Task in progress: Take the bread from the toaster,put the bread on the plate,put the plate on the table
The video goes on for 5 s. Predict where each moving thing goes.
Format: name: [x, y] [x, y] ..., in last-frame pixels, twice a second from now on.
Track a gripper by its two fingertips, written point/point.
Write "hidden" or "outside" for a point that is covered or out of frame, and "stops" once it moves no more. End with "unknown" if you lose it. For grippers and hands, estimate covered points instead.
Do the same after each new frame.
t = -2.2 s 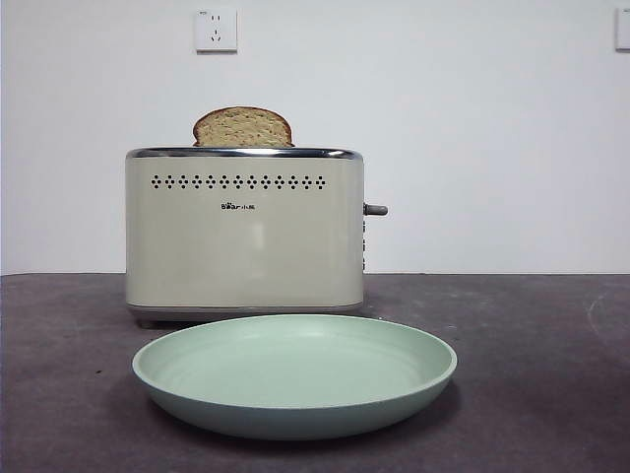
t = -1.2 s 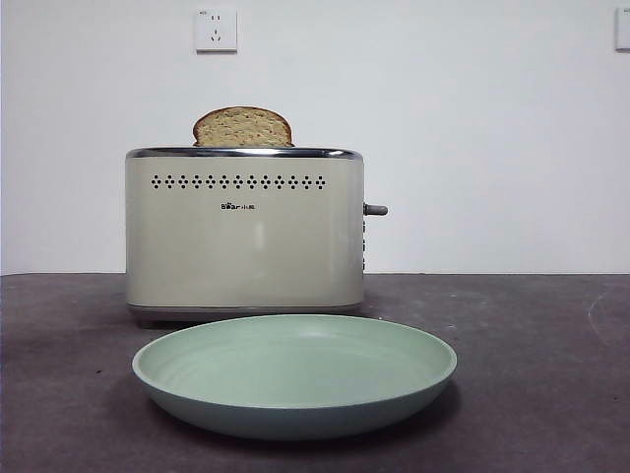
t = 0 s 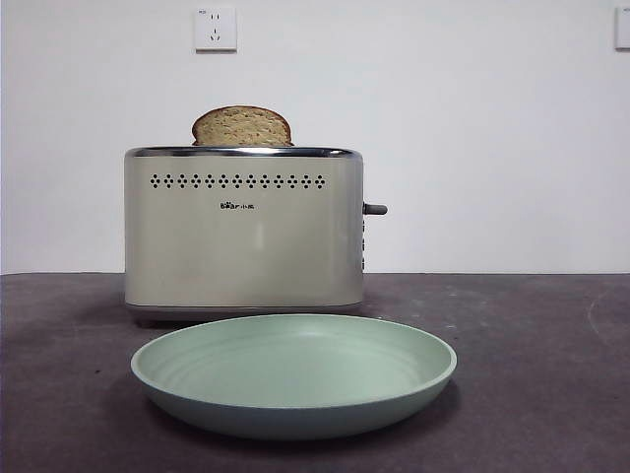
slice of bread: [242, 169] [242, 169] [242, 169] [241, 173] [242, 87] [242, 0] hidden hidden hidden hidden hidden
light green plate: [294, 374] [294, 374] [294, 374] [294, 374] [294, 374] [294, 374] [294, 374] [294, 374] [294, 374] [301, 355] [313, 266]
left gripper: outside [239, 31]/[209, 54] [260, 113]/[233, 117] [253, 131]/[243, 130] outside outside outside outside outside outside outside
right gripper: outside outside outside outside outside [490, 90]/[532, 127] [454, 204]/[499, 231] [420, 266]/[468, 292] [400, 326]/[447, 343] [409, 333]/[431, 339] [423, 255]/[429, 258]

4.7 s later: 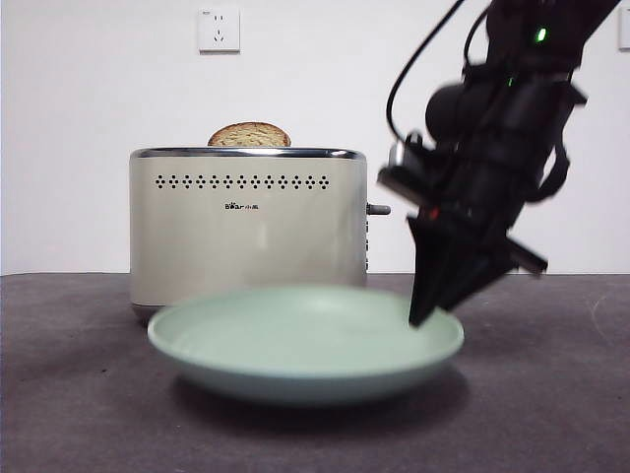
slice of bread: hidden hidden [330, 84] [327, 140] [362, 164] [408, 263] [423, 339] [420, 350] stops
light green plate: [306, 343] [318, 217] [332, 145] [337, 160] [375, 172] [422, 267] [438, 344] [435, 356] stops
left gripper: outside outside [287, 30]/[264, 47] [290, 88]/[250, 119] outside outside outside outside outside outside outside
right gripper: [414, 324]/[421, 327] [428, 212]/[434, 215] [443, 146]/[449, 149] [444, 148]/[450, 152] [477, 158]/[482, 161] [516, 244]/[521, 247] [524, 328]/[553, 334] [507, 147]/[563, 168] outside outside outside

